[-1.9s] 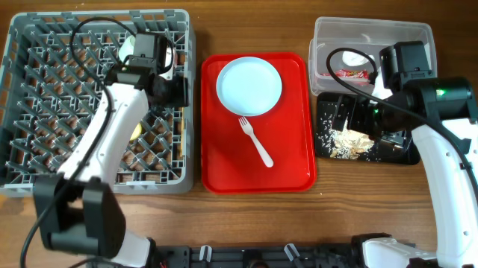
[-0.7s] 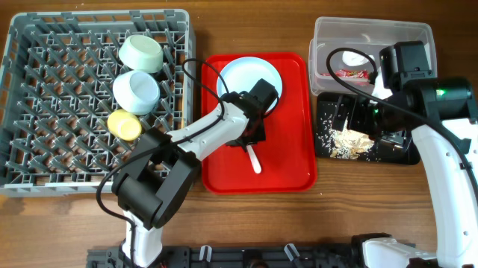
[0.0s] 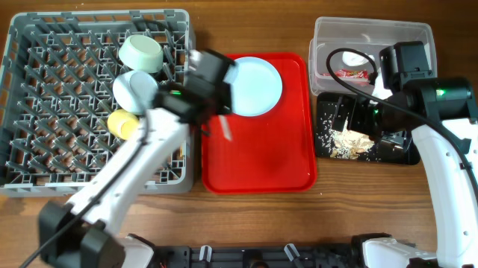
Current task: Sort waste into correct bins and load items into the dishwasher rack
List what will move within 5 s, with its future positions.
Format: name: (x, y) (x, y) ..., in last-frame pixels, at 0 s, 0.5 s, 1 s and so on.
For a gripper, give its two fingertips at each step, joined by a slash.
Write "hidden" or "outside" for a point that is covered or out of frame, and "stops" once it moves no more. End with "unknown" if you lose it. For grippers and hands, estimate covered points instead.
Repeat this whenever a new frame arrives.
white plastic fork: (221, 112) (169, 100) (179, 106) (179, 106) (179, 106) (179, 99) (181, 85) stops
light blue plate: (249, 86) (249, 86) (249, 86) (249, 86) (249, 86) (249, 86) (249, 86) (249, 86) (249, 88) (242, 100) (249, 76)
robot's left gripper: (215, 96)/(216, 96) (169, 87)/(170, 87) (164, 89)/(187, 94) (217, 85)/(237, 94) (188, 81)/(188, 81) (179, 81)/(179, 81) (182, 82)/(182, 82) (213, 72)/(236, 78) (255, 111)/(274, 122) (268, 121)/(268, 121) (277, 97)/(277, 97)

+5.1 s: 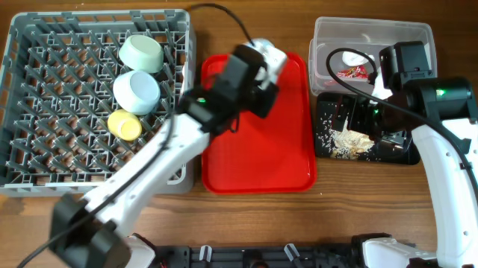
light blue plate: (252, 69) (203, 62) (180, 78) (179, 88) stops
robot's left gripper: (271, 84)/(271, 84) (197, 46)/(197, 46) (173, 55)/(186, 50) (126, 89)/(158, 72) (115, 136)/(150, 118) (111, 148)/(151, 136) (110, 155)/(150, 144) stops
robot's right gripper: (334, 122)/(375, 134) (334, 122)/(375, 134) (334, 122)/(375, 134) (322, 83)/(361, 92) (315, 96)/(354, 102) (345, 129)/(388, 134) (342, 130)/(384, 135) (346, 127)/(392, 122) (352, 131)/(400, 125) (338, 138)/(379, 134) (338, 138)/(379, 134)

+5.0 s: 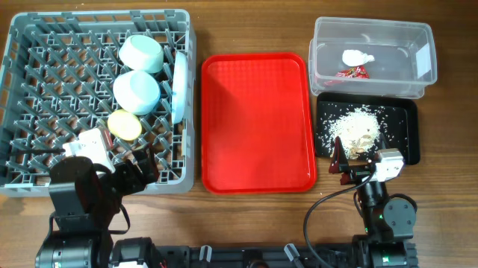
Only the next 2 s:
robot's left gripper: (110, 156)/(151, 145) (111, 155)/(151, 146) (118, 137)/(156, 136) (125, 143)/(162, 141) (125, 143)/(162, 141)

